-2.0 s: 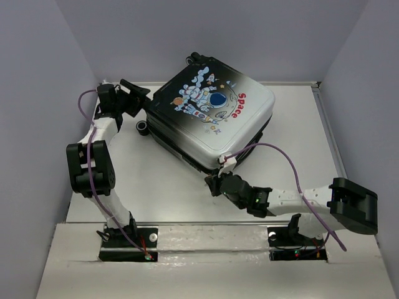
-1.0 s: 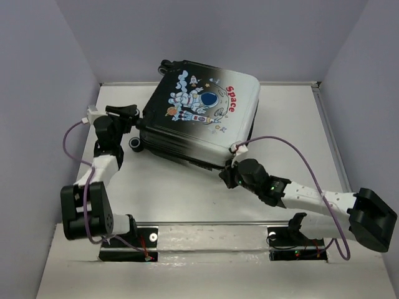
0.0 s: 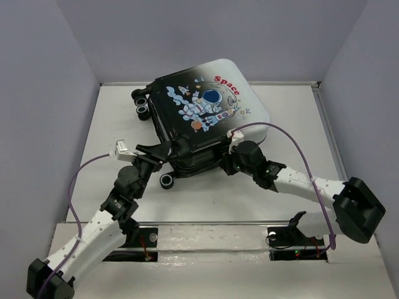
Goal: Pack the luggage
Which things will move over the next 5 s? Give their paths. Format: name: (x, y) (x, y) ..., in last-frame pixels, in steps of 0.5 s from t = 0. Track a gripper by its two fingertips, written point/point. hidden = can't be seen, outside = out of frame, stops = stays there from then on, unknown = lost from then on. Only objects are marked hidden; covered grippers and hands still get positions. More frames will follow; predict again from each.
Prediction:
black and white astronaut suitcase: (204, 118) (207, 116) (211, 118) (224, 113) (223, 114) (223, 115) (223, 115) (223, 114) (218, 113) (213, 111) (213, 110)
robot's left gripper: (165, 149)/(170, 143) (192, 150)/(201, 147) (207, 155)/(215, 154) (239, 145)/(248, 145) (139, 108)/(161, 103) (141, 122)/(160, 121) (152, 120)/(170, 122) (158, 119)/(168, 121) (168, 133)/(178, 131) (212, 154)/(212, 154) (222, 149)/(223, 149)
robot's right gripper: (216, 164)/(216, 164) (203, 178)/(203, 178) (214, 178)/(214, 178) (227, 165)/(227, 165) (224, 168)/(224, 168) (224, 169)/(224, 169) (223, 170)/(223, 170) (223, 170)/(223, 170) (240, 160)/(240, 160) (220, 156)/(220, 156) (219, 157)/(219, 157)

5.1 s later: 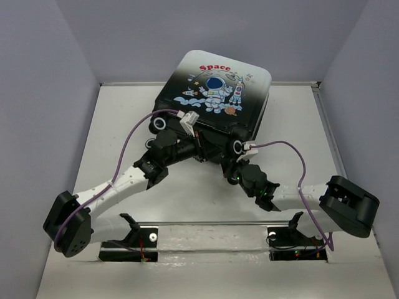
black and white astronaut suitcase: (213, 110) (215, 112) (214, 108) (211, 107) (209, 110) (209, 110) (210, 110) (225, 115) (225, 121) stops
robot's left gripper: (223, 149)/(224, 149) (236, 147)/(242, 149) (252, 142)/(253, 142) (236, 131)/(251, 133) (133, 131)/(154, 127) (143, 135)/(162, 133) (150, 127)/(162, 127) (175, 141)/(185, 140) (183, 156)/(191, 154) (183, 158)/(191, 156) (183, 160)/(190, 158)
robot's right gripper: (219, 158)/(219, 158) (227, 162)/(227, 162) (227, 153)/(227, 153) (219, 153)/(219, 153) (217, 157)/(217, 157) (216, 157)/(216, 157) (215, 157)/(215, 157) (206, 155)/(206, 155) (190, 167)/(190, 167) (230, 182)/(242, 180) (240, 171)/(253, 171)

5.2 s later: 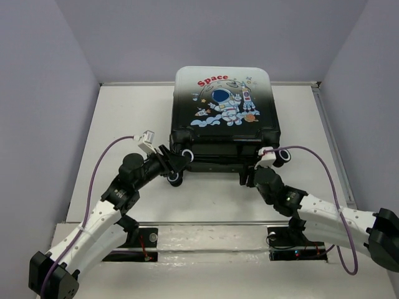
black and white astronaut suitcase: (225, 122) (220, 121) (220, 120) (222, 121) (219, 122) (218, 123) (217, 123) (216, 122) (215, 121) (217, 121) (219, 120)
robot's left gripper: (183, 160)/(190, 158) (182, 161)/(189, 159) (188, 157)/(194, 155) (192, 157)/(196, 153) (184, 147)/(186, 142) (190, 161)/(191, 157) (189, 161)/(191, 157) (186, 158)/(188, 154) (183, 157)/(185, 152) (165, 159)/(172, 155) (170, 172)/(176, 170)
robot's right gripper: (240, 168)/(252, 166) (241, 158)/(243, 158) (201, 166)/(201, 166) (179, 168)/(179, 168) (160, 161)/(166, 159) (187, 183)/(201, 174) (182, 169)/(200, 159) (170, 163)/(187, 153) (171, 157)/(185, 149) (177, 157)/(188, 150) (181, 157)/(192, 150)

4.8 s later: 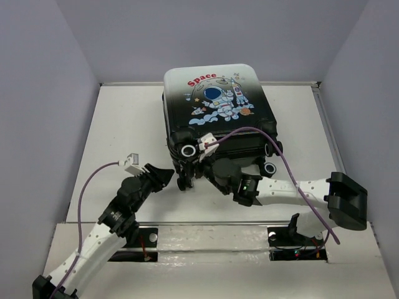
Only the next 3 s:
black and white astronaut suitcase: (219, 120) (219, 120) (219, 120) (222, 120) (226, 126) (224, 125) (217, 126)
robot's left gripper: (167, 172)/(172, 170) (176, 167)/(183, 166) (182, 165)/(189, 164) (182, 164)/(183, 164) (180, 166)/(181, 165) (140, 145)/(157, 137) (124, 144)/(142, 139)
robot's right gripper: (181, 157)/(192, 150) (180, 158)/(191, 151) (178, 159)/(189, 152) (184, 162)/(194, 155) (208, 174)/(218, 166) (196, 175)/(206, 168) (180, 176)/(197, 161)

